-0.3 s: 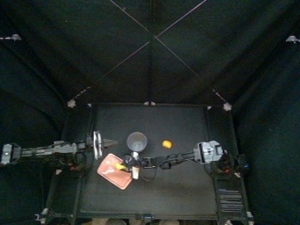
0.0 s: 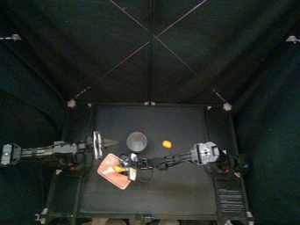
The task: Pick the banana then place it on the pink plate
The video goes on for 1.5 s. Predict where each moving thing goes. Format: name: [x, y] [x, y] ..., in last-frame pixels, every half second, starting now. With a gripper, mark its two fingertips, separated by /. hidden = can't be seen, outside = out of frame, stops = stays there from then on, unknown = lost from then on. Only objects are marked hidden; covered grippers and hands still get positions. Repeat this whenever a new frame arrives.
yellow banana: [120, 169] [118, 178] [116, 179] [116, 179]
right gripper: [118, 172]/[120, 166] [122, 171]/[125, 160] [142, 165]/[143, 154] [153, 156]/[154, 146]

